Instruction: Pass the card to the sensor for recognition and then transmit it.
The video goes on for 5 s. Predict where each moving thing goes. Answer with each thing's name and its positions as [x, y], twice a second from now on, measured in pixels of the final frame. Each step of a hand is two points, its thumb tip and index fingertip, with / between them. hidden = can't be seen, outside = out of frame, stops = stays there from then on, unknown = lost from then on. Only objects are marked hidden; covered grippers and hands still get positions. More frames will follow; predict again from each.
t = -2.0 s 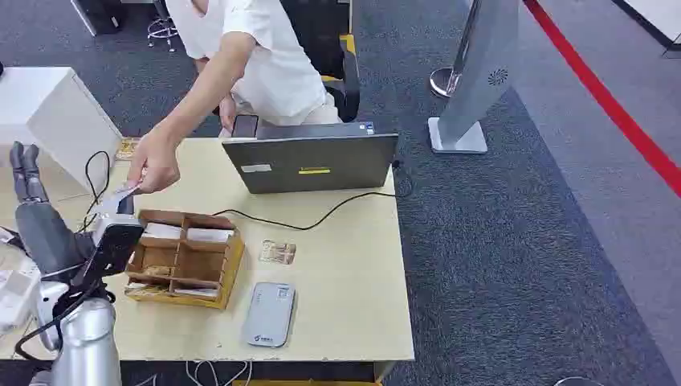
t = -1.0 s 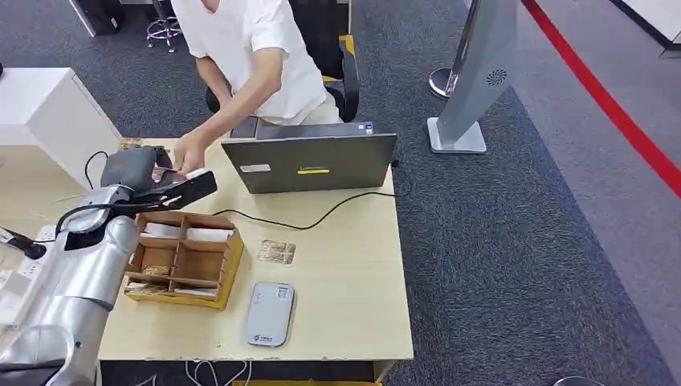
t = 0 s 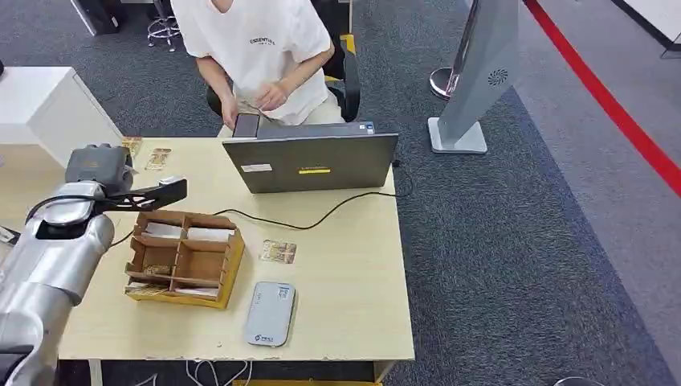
white ID card: hidden [223, 175] hidden hidden hidden hidden [276, 214] [250, 186] hidden [80, 173] [156, 164]
robot hand: [134, 174]/[127, 152] [225, 180]/[228, 159] [284, 242]/[291, 231] [289, 267]/[296, 256] [285, 273]/[293, 262] [281, 273]/[288, 262] [278, 236]/[284, 223] [227, 190]/[231, 174] [115, 174]/[114, 152] [72, 173]/[69, 146] [89, 190]/[87, 141]
human hand on the right: [261, 103]/[256, 102] [327, 125]/[333, 130] [333, 126]/[338, 131] [333, 126]/[338, 131] [333, 126]/[338, 131] [333, 126]/[339, 131] [334, 126]/[339, 131] [304, 125]/[310, 134] [165, 119]/[171, 150] [96, 144]/[91, 158] [165, 155]/[155, 152]

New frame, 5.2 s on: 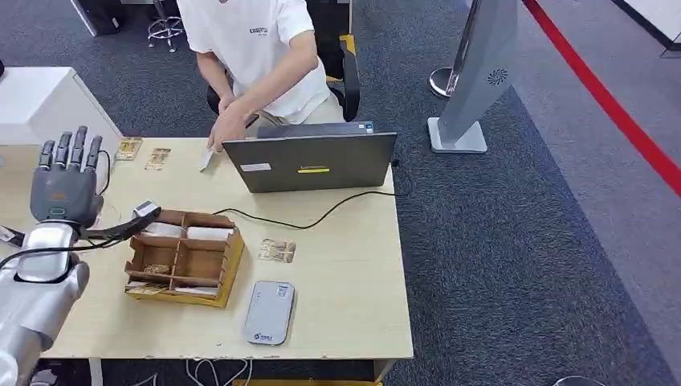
robot hand: [100, 199]/[98, 136] [171, 223]/[166, 163] [189, 280]/[190, 219] [184, 323]/[197, 261] [177, 328]/[190, 264] [176, 317]/[183, 254] [174, 305]/[176, 243] [173, 302]/[170, 240] [171, 309]/[168, 246] [165, 310]/[161, 246] [156, 307]/[149, 245]

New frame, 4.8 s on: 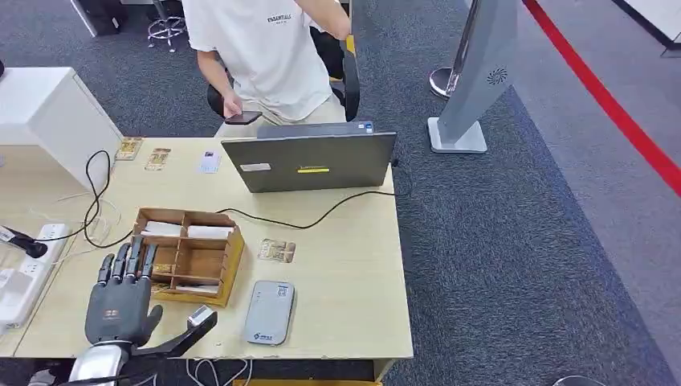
gold patterned card: [150, 289] [150, 289] [150, 289] [150, 289] [150, 289] [150, 292] [153, 293] [157, 295] [143, 245] [116, 161] [129, 152]
robot hand: [159, 307]/[152, 245] [152, 307]/[144, 244] [145, 310]/[136, 248] [147, 311]/[140, 249] [150, 308]/[142, 252] [151, 299]/[147, 276] [151, 299]/[151, 283] [150, 301]/[154, 286] [134, 255]/[136, 239] [107, 176]/[104, 159] [96, 175]/[92, 145]
human hand on the right: outside outside outside outside outside outside outside outside outside [211, 112]/[201, 121] [202, 129]/[194, 133]

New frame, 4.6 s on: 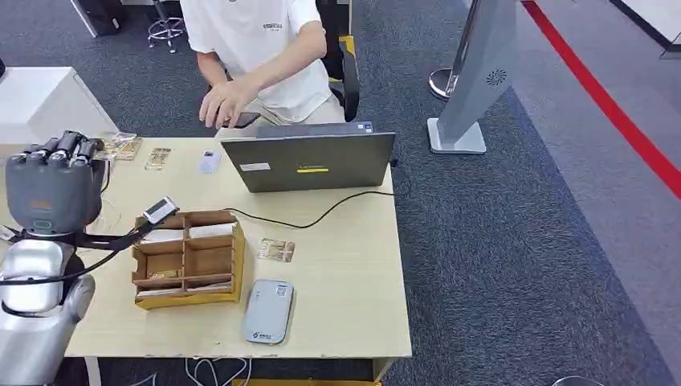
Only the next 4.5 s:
gold patterned card: [111, 144] [134, 155] [157, 165] [167, 171] [158, 168] [150, 166] stops
robot hand: [101, 160]/[98, 143] [95, 179]/[90, 145] [89, 198]/[83, 148] [91, 228]/[74, 171] [107, 274]/[64, 226] [123, 321]/[53, 281] [132, 349]/[47, 314] outside outside outside
human hand on the right: [211, 112]/[201, 121] [199, 134]/[193, 136] [188, 155]/[184, 152] [200, 159]/[198, 155] [248, 137]/[245, 136] [296, 114]/[292, 118] [331, 102]/[328, 109] [348, 106]/[348, 114] [357, 112]/[360, 120] [332, 126]/[338, 131]

